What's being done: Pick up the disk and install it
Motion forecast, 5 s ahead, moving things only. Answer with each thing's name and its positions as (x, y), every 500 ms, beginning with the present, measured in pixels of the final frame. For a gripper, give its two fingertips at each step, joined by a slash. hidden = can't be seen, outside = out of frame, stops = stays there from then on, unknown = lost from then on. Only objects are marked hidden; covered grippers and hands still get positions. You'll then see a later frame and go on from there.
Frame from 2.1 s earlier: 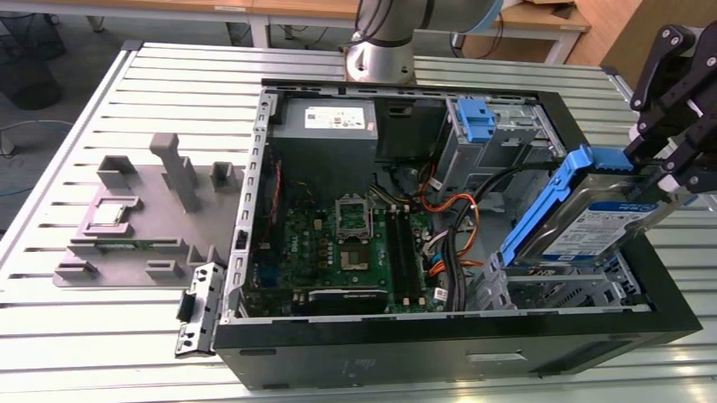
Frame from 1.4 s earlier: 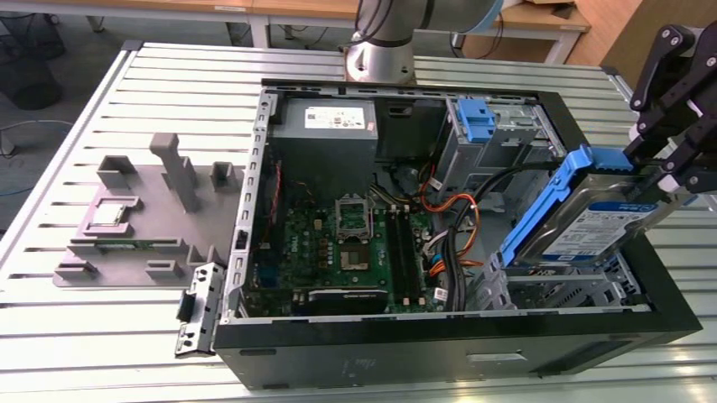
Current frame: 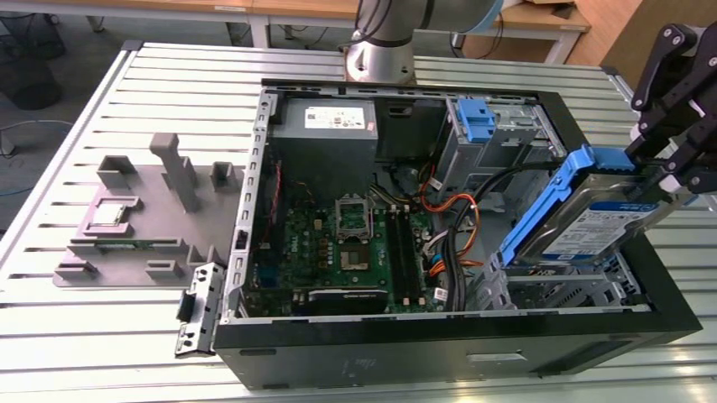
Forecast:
hard disk in blue caddy: (590, 207) (591, 208) (592, 209) (593, 209) (592, 211) (592, 212) (589, 214) (587, 217) (584, 221) (578, 228) (573, 234)
gripper: (627, 164)/(643, 190) (628, 165)/(644, 191) (628, 165)/(644, 191) (627, 166)/(644, 192) (627, 168)/(644, 194) (625, 169)/(642, 195) (624, 171)/(641, 197) (621, 174)/(638, 200) (617, 179)/(633, 204) (612, 186)/(627, 211) (606, 193)/(620, 218)

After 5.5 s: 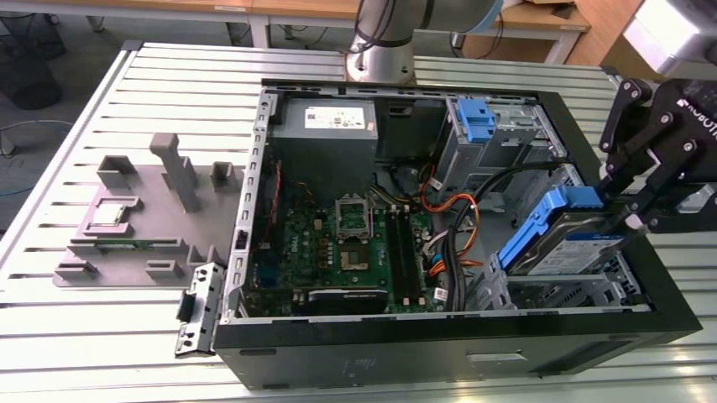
hard disk in blue caddy: (568, 241) (564, 245) (561, 249) (557, 253) (554, 257) (551, 260) (543, 270) (533, 281) (524, 292) stops
gripper: (600, 200)/(614, 224) (595, 206)/(609, 231) (594, 208)/(608, 232) (591, 211)/(604, 236) (584, 220)/(596, 244) (583, 221)/(596, 245) (582, 217)/(598, 248) (581, 217)/(596, 248) (576, 220)/(591, 251) (571, 220)/(586, 250) (569, 218)/(583, 247)

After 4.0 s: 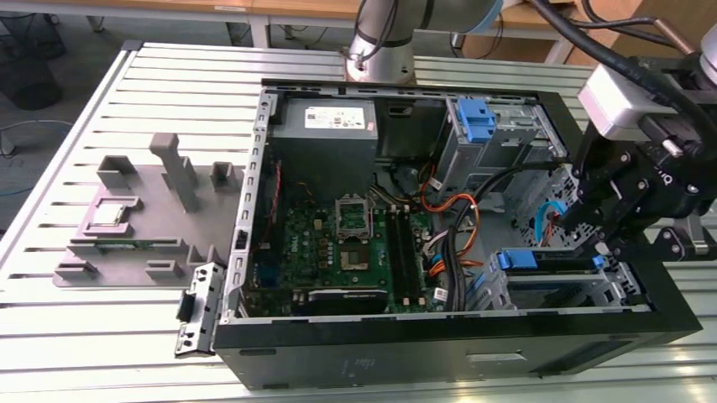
gripper: (576, 220)/(591, 251) (571, 220)/(586, 250) (569, 218)/(583, 247) (568, 219)/(582, 248) (567, 217)/(581, 247) (566, 216)/(581, 245) stops

